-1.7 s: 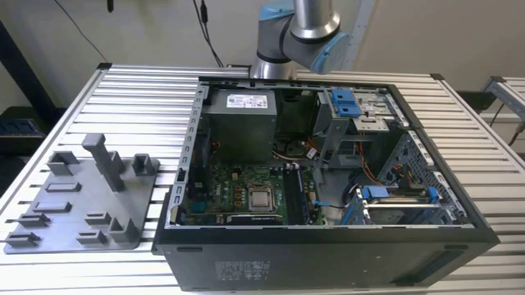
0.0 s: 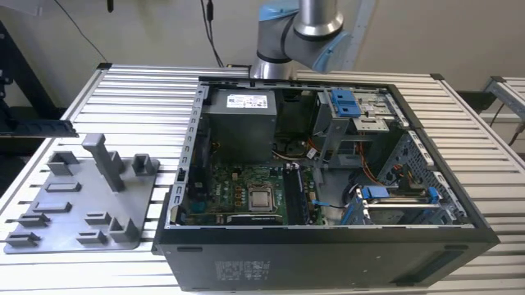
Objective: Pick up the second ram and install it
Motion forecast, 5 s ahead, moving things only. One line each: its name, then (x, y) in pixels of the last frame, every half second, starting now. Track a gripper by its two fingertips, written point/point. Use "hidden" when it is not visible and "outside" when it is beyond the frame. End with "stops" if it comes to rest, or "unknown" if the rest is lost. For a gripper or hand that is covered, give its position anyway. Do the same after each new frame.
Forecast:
RAM stick: (11, 128) (25, 128) (38, 128) (52, 128) (67, 128) (82, 128) (97, 128) (112, 128) (128, 128) (143, 128) (157, 129)
gripper: (9, 128)/(7, 131) (22, 128)/(20, 131) (35, 128)/(34, 131) (48, 128)/(47, 131) (62, 128)/(61, 131) (77, 128)/(75, 130) (92, 128)/(90, 130) (106, 128)/(105, 130) (122, 128)/(121, 130) (138, 128)/(137, 130) (153, 128)/(152, 130)

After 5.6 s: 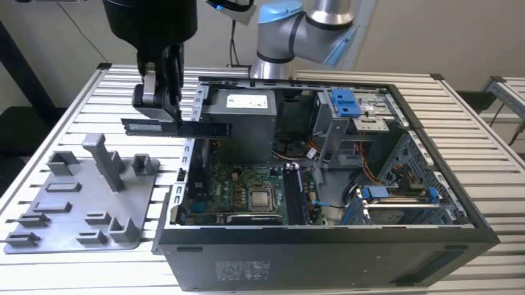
RAM stick: (177, 129) (193, 129) (208, 129) (223, 129) (239, 129) (250, 129) (262, 129) (274, 129) (286, 129) (295, 129) (299, 129)
gripper: (172, 127)/(171, 130) (189, 127)/(189, 130) (205, 127)/(204, 130) (219, 127)/(219, 129) (232, 127)/(232, 129) (244, 127)/(244, 129) (256, 127)/(256, 129) (268, 127)/(269, 129) (281, 127)/(282, 129) (290, 127)/(290, 129) (293, 127)/(294, 129)

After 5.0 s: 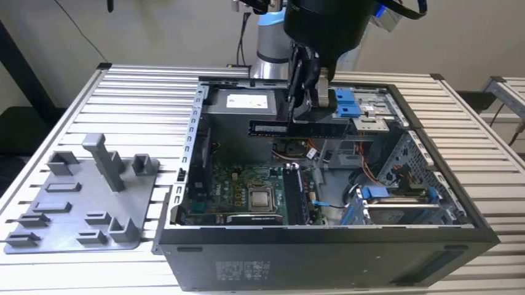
RAM stick: (299, 129) (306, 130) (312, 130) (318, 130) (324, 130) (327, 130) (329, 130) (327, 128) (326, 124) (324, 119) (323, 114)
gripper: (293, 127)/(294, 129) (298, 128)/(299, 130) (306, 128)/(307, 130) (311, 128)/(312, 130) (317, 127)/(317, 130) (322, 127)/(322, 130) (322, 127)/(323, 129) (322, 127)/(323, 129) (321, 122)/(321, 124) (319, 117)/(319, 119) (317, 112)/(318, 114)

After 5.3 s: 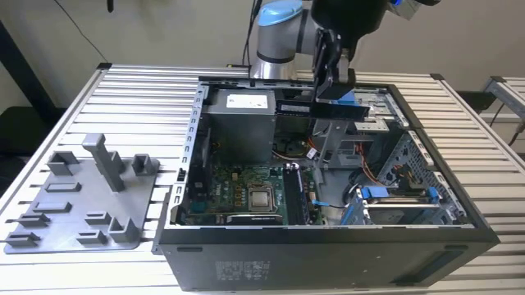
RAM stick: (322, 111) (320, 106) (318, 102) (317, 99) (316, 95) (315, 92) (314, 90) stops
gripper: (316, 109)/(317, 110) (315, 104)/(315, 106) (313, 100)/(314, 101) (312, 96)/(312, 98) (311, 93)/(311, 94) (310, 90)/(310, 92) (309, 88)/(310, 89) stops

